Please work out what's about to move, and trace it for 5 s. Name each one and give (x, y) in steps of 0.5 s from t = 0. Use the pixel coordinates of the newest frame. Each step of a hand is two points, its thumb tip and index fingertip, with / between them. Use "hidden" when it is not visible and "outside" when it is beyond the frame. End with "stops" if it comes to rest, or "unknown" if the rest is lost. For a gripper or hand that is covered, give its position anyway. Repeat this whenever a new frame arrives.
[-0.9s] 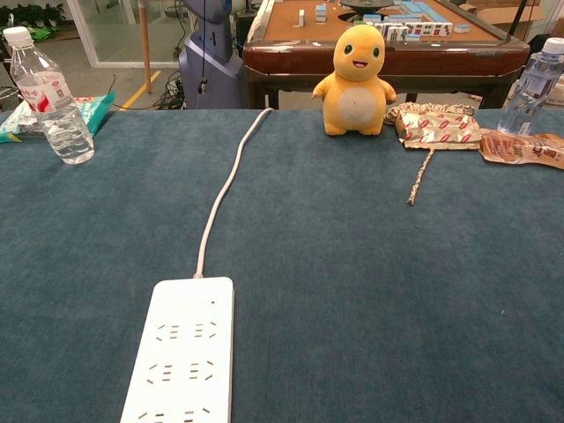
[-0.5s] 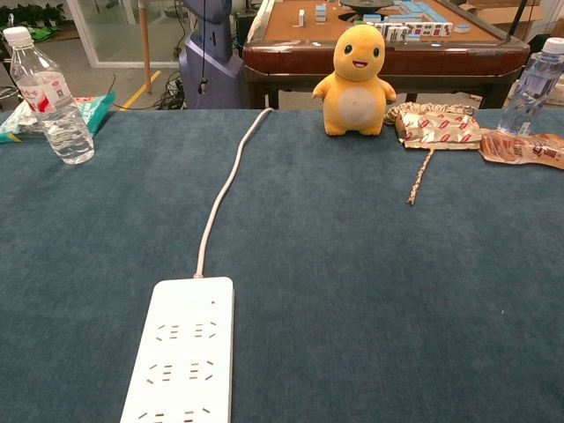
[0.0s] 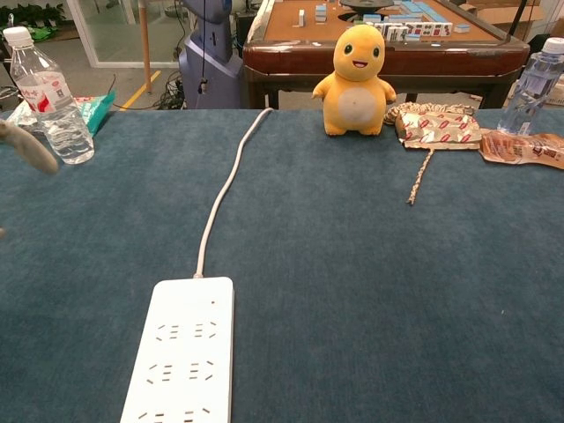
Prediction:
left robot hand: (3, 232)/(54, 169) (81, 249)/(146, 243) (126, 271)/(190, 262) (153, 291)/(213, 279) (147, 308)/(205, 296) (142, 313)/(199, 301) (142, 316)/(198, 305) (142, 317)/(199, 306) (140, 318)/(198, 306) (125, 292)/(186, 278) (45, 208)/(110, 186)

